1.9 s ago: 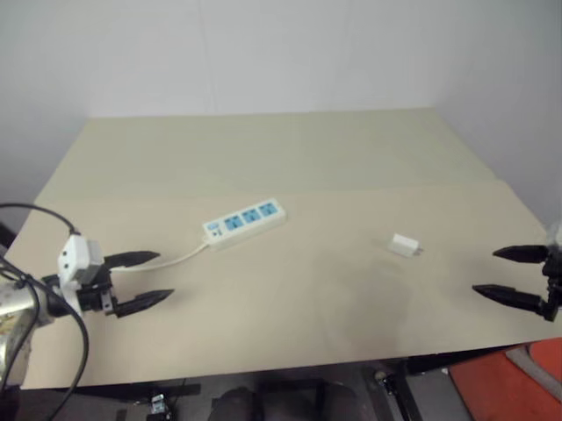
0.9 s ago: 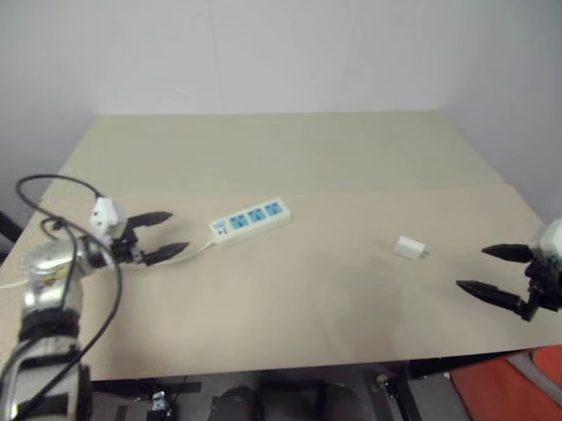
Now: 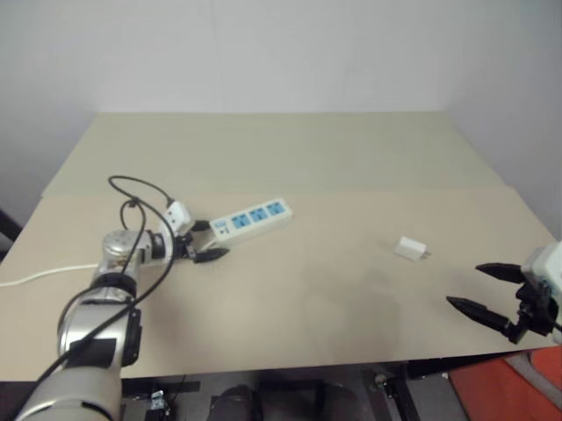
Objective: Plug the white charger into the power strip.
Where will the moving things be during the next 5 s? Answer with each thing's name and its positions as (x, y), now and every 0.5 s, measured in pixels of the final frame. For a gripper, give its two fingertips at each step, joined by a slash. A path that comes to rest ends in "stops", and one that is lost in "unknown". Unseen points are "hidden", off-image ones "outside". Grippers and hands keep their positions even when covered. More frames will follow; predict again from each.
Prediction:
white power strip with blue sockets: (251, 222) (253, 222) (243, 243) (241, 245) (242, 244) (247, 242) (248, 240) (256, 243) (271, 246) (281, 249) (280, 250)
left gripper: (219, 224)/(230, 250) (220, 225)/(231, 246) (207, 246)/(219, 271) (204, 246)/(217, 275) (207, 240)/(219, 271) (217, 235)/(229, 265) (220, 234)/(230, 260) (229, 235)/(238, 261) (244, 237)/(250, 264) (254, 238)/(259, 267) (251, 239)/(257, 268)
right gripper: (475, 267)/(445, 297) (474, 265)/(444, 295) (464, 271)/(435, 300) (457, 275)/(430, 302) (457, 270)/(430, 298) (467, 263)/(440, 294) (471, 262)/(444, 293) (456, 249)/(432, 279) (430, 229)/(413, 256) (409, 214)/(399, 240) (400, 223)/(392, 248)

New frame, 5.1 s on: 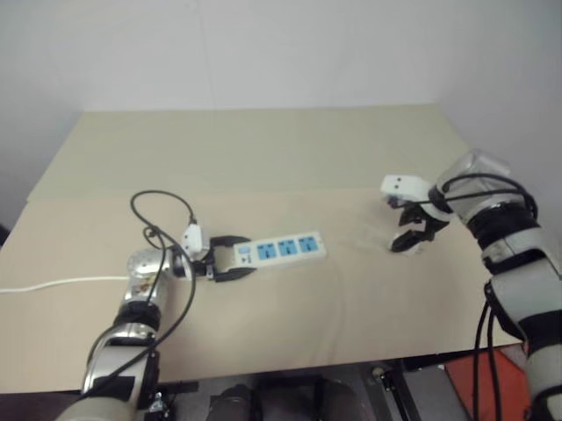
white power strip with blue sockets: (280, 251) (277, 252) (277, 252) (278, 255) (286, 279) (287, 284) stops
white charger: (407, 245) (404, 244) (403, 243) (385, 219) (316, 210) (270, 238) (268, 264) (268, 266) (271, 269) stops
left gripper: (251, 239)/(256, 268) (249, 240)/(255, 270) (249, 240)/(254, 270) (249, 243)/(255, 273) (256, 259)/(257, 292) (258, 265)/(258, 298) (256, 267)/(257, 300) (256, 269)/(258, 303) stops
right gripper: (398, 225)/(390, 250) (395, 231)/(386, 254) (392, 234)/(386, 246) (375, 208)/(369, 219) (311, 193)/(307, 206) (268, 219)/(265, 233) (263, 249)/(261, 264) (264, 251)/(262, 266) (267, 255)/(266, 271) (270, 259)/(270, 275) (265, 260)/(267, 276)

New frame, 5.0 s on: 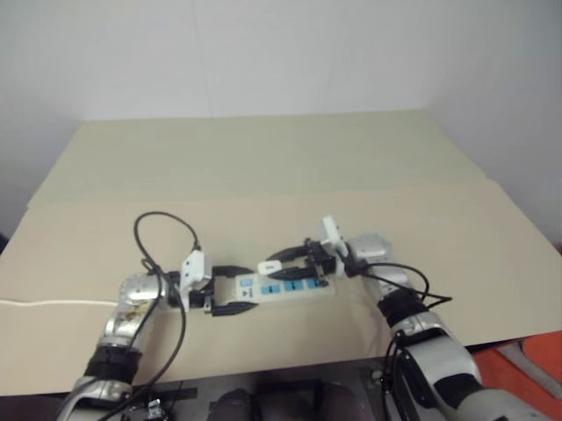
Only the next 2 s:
right gripper: (265, 260)/(267, 276) (270, 262)/(270, 283) (289, 247)/(293, 286) (348, 237)/(348, 276) (390, 246)/(385, 287)

